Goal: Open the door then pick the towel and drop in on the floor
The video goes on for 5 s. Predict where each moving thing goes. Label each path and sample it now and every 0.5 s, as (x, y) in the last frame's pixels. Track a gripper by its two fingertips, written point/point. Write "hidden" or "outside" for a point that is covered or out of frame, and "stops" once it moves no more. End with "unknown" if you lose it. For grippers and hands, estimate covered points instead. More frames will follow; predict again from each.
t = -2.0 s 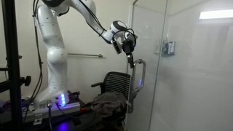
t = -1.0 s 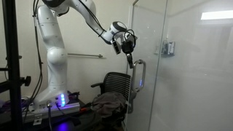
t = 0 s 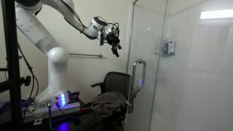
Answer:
gripper: (121, 49)/(119, 57) (119, 49)/(115, 53) (117, 66)/(111, 67) (116, 70)/(110, 71) (104, 82)/(99, 80) (100, 81)/(95, 78) (101, 88)/(96, 86) (100, 93)/(97, 91) (103, 95)/(100, 92) (105, 97)/(103, 95) (105, 99)/(104, 98)

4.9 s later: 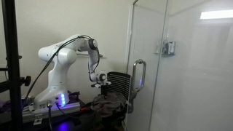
grey towel: (109, 103) (109, 103) (110, 102) (111, 99) (112, 96) (116, 91) (117, 82) (120, 76) (122, 74) (124, 70) (127, 65)
gripper: (106, 99)/(104, 97) (106, 99)/(105, 99) (109, 94)/(109, 94) (118, 80)/(117, 80) (121, 70)/(121, 70) (125, 63)/(125, 63) (130, 47)/(130, 47) (130, 34)/(130, 33) (130, 36)/(130, 35) (134, 28)/(134, 27) (134, 23)/(134, 22)

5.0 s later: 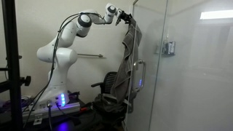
grey towel: (127, 65) (127, 65) (127, 56) (126, 54) (128, 54) (127, 51) (129, 43) (124, 40) (119, 37) (118, 38) (126, 44)
gripper: (134, 23)/(134, 22) (133, 24)/(134, 24) (132, 16)/(133, 15) (130, 11)/(131, 11) (133, 13)/(133, 12) (131, 9)/(132, 8) (137, 0)/outside outside outside outside outside

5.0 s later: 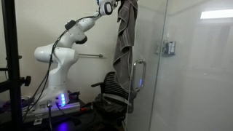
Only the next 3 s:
grey towel: (126, 44) (132, 40) (132, 44) (131, 48) (130, 51) (119, 52) (110, 52)
gripper: outside outside outside outside (134, 7)/(135, 7) (123, 17)/(123, 16) (115, 13)/(115, 13)

